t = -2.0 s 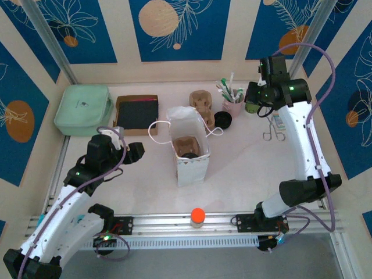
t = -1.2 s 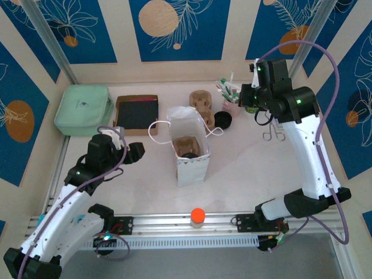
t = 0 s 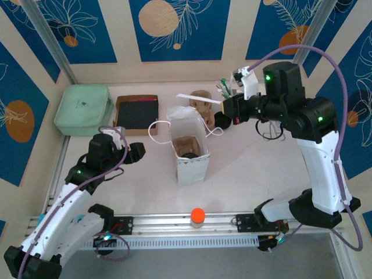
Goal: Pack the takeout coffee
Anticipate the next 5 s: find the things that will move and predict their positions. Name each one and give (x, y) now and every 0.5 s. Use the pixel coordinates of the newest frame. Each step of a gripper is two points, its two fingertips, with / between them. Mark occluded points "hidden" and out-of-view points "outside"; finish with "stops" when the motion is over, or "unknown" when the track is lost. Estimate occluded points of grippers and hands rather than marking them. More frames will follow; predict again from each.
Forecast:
white wrapped straw: (202, 99) (197, 117) (189, 121) (184, 122) (183, 125) (184, 126) (188, 138) (192, 150) stops
robot's right gripper: (223, 104)/(223, 104) (214, 118)/(214, 118) (201, 119)/(201, 119) (194, 118)/(194, 118) (190, 121)/(191, 121) (190, 122)/(191, 121) (189, 121)/(192, 119) (189, 119)/(193, 116) (185, 117)/(199, 108) (186, 119)/(207, 105) (204, 111)/(227, 102)

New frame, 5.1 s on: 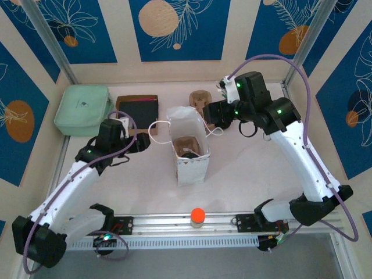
robot's left gripper: (133, 141)/(147, 139) (139, 134)/(152, 132) (144, 124)/(154, 122) (149, 120)/(156, 118) (150, 117)/(157, 116) (151, 116)/(158, 115) (152, 115)/(157, 114) (152, 115)/(157, 114) (152, 116)/(156, 115) (153, 115)/(153, 115) (150, 112)/(151, 112)
robot's right gripper: (207, 112)/(230, 105) (219, 118)/(241, 115) (223, 126)/(244, 123) (224, 128)/(245, 126) (227, 129)/(247, 127) (227, 129)/(246, 128) (228, 129)/(246, 128) (228, 129)/(245, 128) stops

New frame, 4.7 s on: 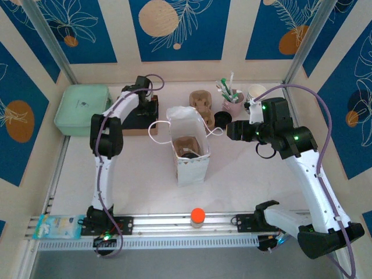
robot's left gripper: (151, 114)/(152, 114) (148, 113)/(152, 112) (150, 113)/(155, 113) (151, 115)/(156, 115) (151, 116)/(154, 116) (152, 115)/(152, 115) (151, 115)/(151, 115) (149, 109)/(149, 109) (153, 108)/(153, 108) (147, 108)/(148, 108) (140, 107)/(140, 107)

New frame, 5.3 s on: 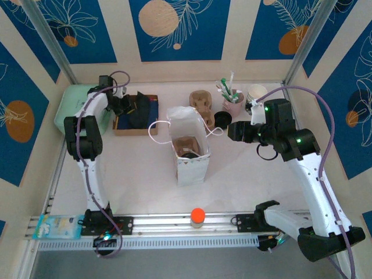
black napkin: (139, 112) (138, 113) (138, 114) (138, 114) (138, 114) (138, 114) (138, 113) (140, 111) (142, 108) (145, 96) (151, 86)
robot's left gripper: (135, 110)/(135, 109) (120, 108)/(127, 103) (130, 95)/(141, 95) (139, 109)/(149, 111) (140, 112)/(149, 114) (143, 114)/(146, 114) (143, 114)/(145, 114) (142, 104)/(143, 104) (144, 100)/(144, 100) (145, 90)/(145, 90) (149, 80)/(149, 80)

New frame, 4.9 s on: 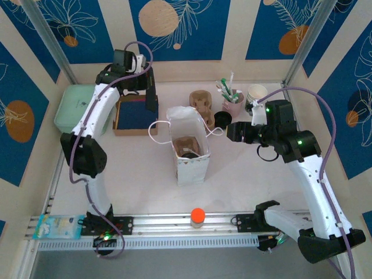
black napkin: (150, 88) (154, 77) (166, 71) (176, 69) (182, 75) (183, 81) (183, 87) (182, 92) (183, 96) stops
robot's left gripper: (148, 82)/(148, 82) (151, 73)/(151, 72) (161, 65)/(161, 65) (172, 67)/(172, 67) (176, 74)/(176, 74) (175, 81)/(175, 82) (176, 89)/(176, 89) (175, 93)/(175, 94) (176, 98)/(176, 98) stops

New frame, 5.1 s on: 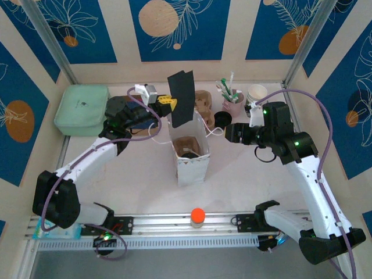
black napkin: (183, 99) (182, 101) (181, 103) (180, 105) (180, 105) (181, 111) (182, 122) (187, 136) (189, 143) (189, 144) (189, 146)
robot's left gripper: (176, 100)/(176, 100) (176, 102)/(176, 102) (175, 104)/(175, 104) (174, 102)/(175, 105) (173, 102)/(175, 105) (173, 104)/(175, 107) (172, 105)/(175, 110) (171, 105)/(176, 111) (169, 104)/(176, 112) (165, 102)/(177, 114) (156, 97)/(171, 112)

